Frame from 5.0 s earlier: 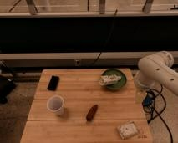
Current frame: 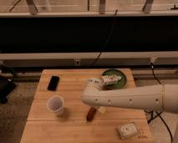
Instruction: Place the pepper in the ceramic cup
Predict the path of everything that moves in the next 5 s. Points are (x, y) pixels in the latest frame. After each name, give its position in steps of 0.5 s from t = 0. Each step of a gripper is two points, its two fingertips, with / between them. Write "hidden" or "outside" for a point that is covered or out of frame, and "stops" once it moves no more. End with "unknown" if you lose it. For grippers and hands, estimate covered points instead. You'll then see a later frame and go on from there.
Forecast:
robot's right gripper: (103, 113)/(88, 100) (101, 114)/(86, 102) (99, 114)/(84, 102) (97, 113)/(82, 103) (91, 108)/(85, 104) (87, 103)/(86, 103) (89, 104)/(83, 101) (94, 104)/(77, 99) (95, 106)/(76, 103) (95, 110)/(76, 107) (96, 112)/(78, 110)

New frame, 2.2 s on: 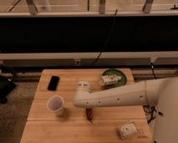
dark red pepper: (89, 112) (89, 112) (89, 112) (89, 112) (89, 112) (89, 112) (88, 112) (87, 112) (87, 110) (84, 103) (78, 96)
robot's right gripper: (89, 106)/(86, 104) (87, 103)/(86, 102) (91, 103)/(80, 99) (95, 105)/(76, 101) (95, 107)/(76, 105) (95, 111)/(77, 109) (95, 112)/(79, 111) (90, 112)/(85, 112) (88, 110)/(87, 110) (85, 103)/(84, 103) (79, 95)/(77, 95)

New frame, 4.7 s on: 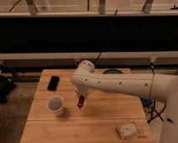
dark red pepper: (82, 99) (75, 95) (69, 95) (62, 96) (59, 97) (56, 99) (54, 99) (54, 99) (56, 101) stops
robot's right gripper: (83, 99)/(82, 99) (76, 94)/(75, 94) (68, 96)/(66, 96) (63, 95)/(61, 96) (60, 97)/(58, 97) (58, 99)/(54, 99) (62, 98)/(45, 100) (64, 95)/(42, 98) (67, 95)/(46, 98) (71, 95)/(50, 97) (73, 95)/(53, 96)

